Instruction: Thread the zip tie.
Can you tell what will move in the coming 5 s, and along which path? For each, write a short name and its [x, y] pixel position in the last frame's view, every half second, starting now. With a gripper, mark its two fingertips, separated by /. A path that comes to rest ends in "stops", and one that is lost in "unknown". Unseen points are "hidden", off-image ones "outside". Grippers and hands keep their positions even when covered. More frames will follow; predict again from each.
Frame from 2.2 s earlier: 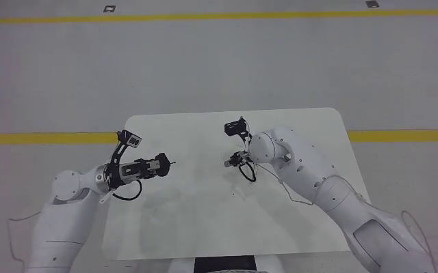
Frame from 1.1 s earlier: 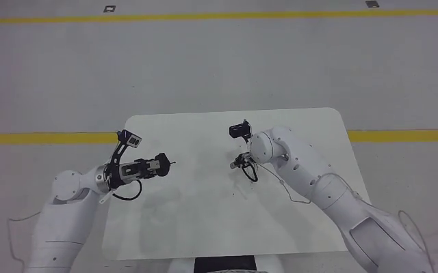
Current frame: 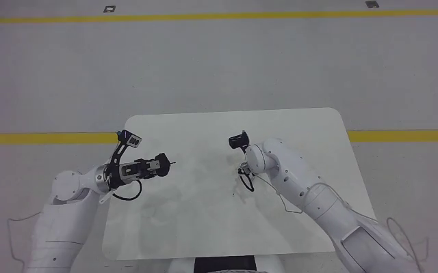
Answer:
long black zip tie: hidden hidden hidden hidden hidden hidden hidden [232, 144] [222, 139] [214, 130] [212, 129]
short black zip tie head piece: [171, 163] [171, 163] [171, 163] [171, 163] [171, 163] [172, 162] [173, 159] [178, 154] [187, 151] [194, 147] [197, 146]
robot's left gripper: [169, 163]/[169, 163] [169, 163]/[169, 163] [169, 163]/[169, 163] [169, 163]/[169, 163] [169, 163]/[169, 163] [169, 163]/[169, 163] [169, 163]/[169, 163] [176, 155]/[176, 155] [186, 151]/[186, 151] [192, 149]/[192, 149] [195, 145]/[195, 145]
robot's right gripper: [242, 173]/[250, 170] [246, 170]/[248, 169] [246, 171]/[249, 170] [247, 171]/[248, 171] [250, 167]/[250, 167] [252, 160]/[252, 160] [247, 156]/[247, 156] [230, 141]/[230, 141] [221, 136]/[221, 136] [214, 126]/[214, 126] [213, 127]/[213, 127]

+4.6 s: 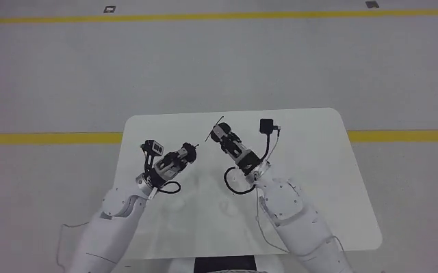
robot's right gripper: [214, 126]/[214, 126] [211, 128]/[211, 128] [209, 130]/[209, 130] stops

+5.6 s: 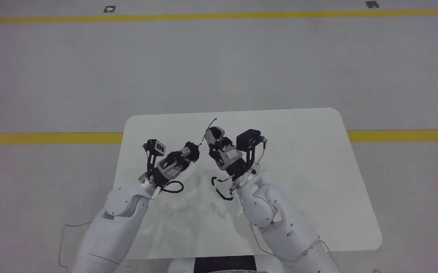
long black zip tie: [207, 130] [207, 130] [207, 130] [207, 130] [207, 131] [207, 132] [207, 133] [207, 133] [204, 136] stops
robot's right gripper: [207, 129]/[207, 129] [207, 130]/[207, 130] [207, 130]/[207, 130] [207, 131]/[207, 131] [206, 131]/[206, 130] [206, 131]/[206, 131] [206, 133]/[206, 133] [207, 133]/[207, 133] [204, 136]/[204, 136] [207, 135]/[207, 135] [203, 140]/[203, 139]

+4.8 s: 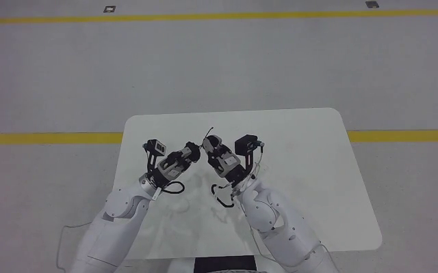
long black zip tie: [203, 140] [202, 137] [196, 131] [186, 128] [185, 131] [185, 131] [185, 131] [185, 131] [185, 131] [184, 131] [186, 135]
short black zip tie head piece: [200, 147] [198, 144] [193, 141] [186, 140] stops
robot's left gripper: [197, 146]/[197, 146] [195, 145]/[195, 145] [192, 142]/[192, 142] [184, 143]/[183, 143] stops
robot's right gripper: [204, 139]/[204, 138] [204, 138]/[211, 135] [204, 145]/[234, 129] [203, 152]/[239, 127] [198, 156]/[235, 128] [193, 153]/[219, 132] [191, 148]/[208, 135] [185, 152]/[203, 136] [186, 148]/[198, 137] [185, 148]/[196, 138] [190, 143]/[190, 143]

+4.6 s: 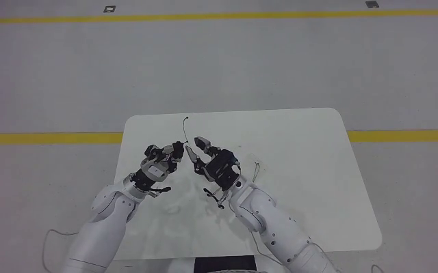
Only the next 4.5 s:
long black zip tie: [184, 131] [186, 136] [197, 145] [201, 141] [202, 140] [199, 139] [194, 141] [188, 132] [189, 125] [190, 124]
short black zip tie head piece: [185, 143] [185, 143] [185, 143] [185, 143] [185, 143] [181, 142] [174, 142] [169, 135] [169, 128] [171, 126]
robot's left gripper: [183, 145]/[183, 144] [183, 145]/[183, 144] [183, 145]/[183, 144] [183, 145]/[183, 144] [183, 145]/[183, 144] [183, 144]/[183, 144] [173, 144]/[173, 144] [170, 141]/[170, 141] [169, 128]/[169, 128] [170, 128]/[169, 128]
robot's right gripper: [185, 147]/[195, 138] [191, 144]/[191, 144] [203, 148]/[203, 148] [208, 149]/[209, 149] [223, 144]/[225, 143] [214, 155]/[249, 136] [247, 134]/[271, 130] [260, 126]/[281, 127] [278, 117]/[290, 121] [278, 117]/[290, 122]

